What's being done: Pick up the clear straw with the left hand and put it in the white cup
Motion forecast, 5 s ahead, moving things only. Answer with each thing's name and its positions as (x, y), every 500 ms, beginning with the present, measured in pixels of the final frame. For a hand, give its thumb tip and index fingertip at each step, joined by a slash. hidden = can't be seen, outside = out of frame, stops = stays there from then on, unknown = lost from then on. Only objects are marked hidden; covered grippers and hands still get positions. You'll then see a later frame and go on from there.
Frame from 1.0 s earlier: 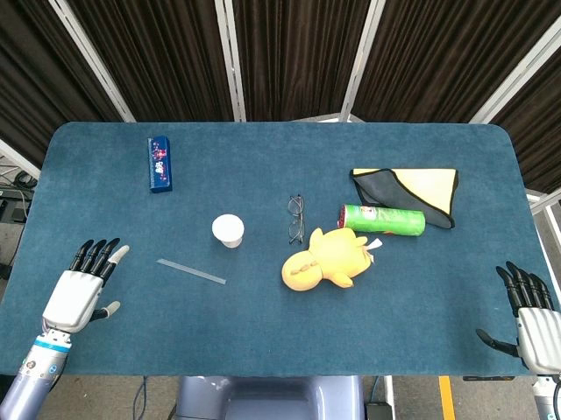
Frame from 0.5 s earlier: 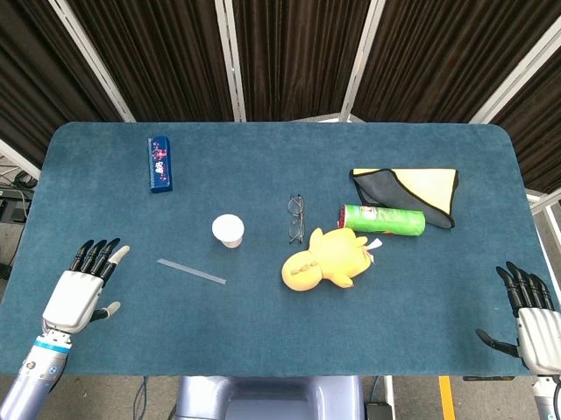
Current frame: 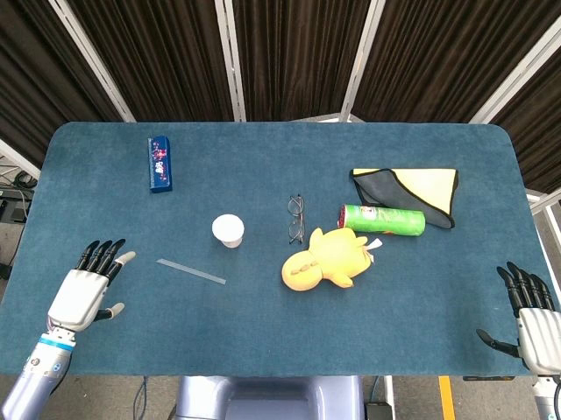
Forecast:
clear straw: (191, 271) (191, 271) (191, 271) (191, 271) (191, 271) (191, 271) (194, 274) (203, 257) (214, 231) (230, 226) (238, 225)
left robot hand: (123, 305)/(134, 254) (139, 288)/(144, 266) (173, 275)/(174, 263) (182, 277)/(186, 266) (188, 275)/(191, 264) (190, 276)/(194, 268) (195, 276)/(197, 271) (205, 261)/(207, 256) (221, 235)/(222, 228) (233, 228)/(234, 222) (235, 227)/(236, 217)

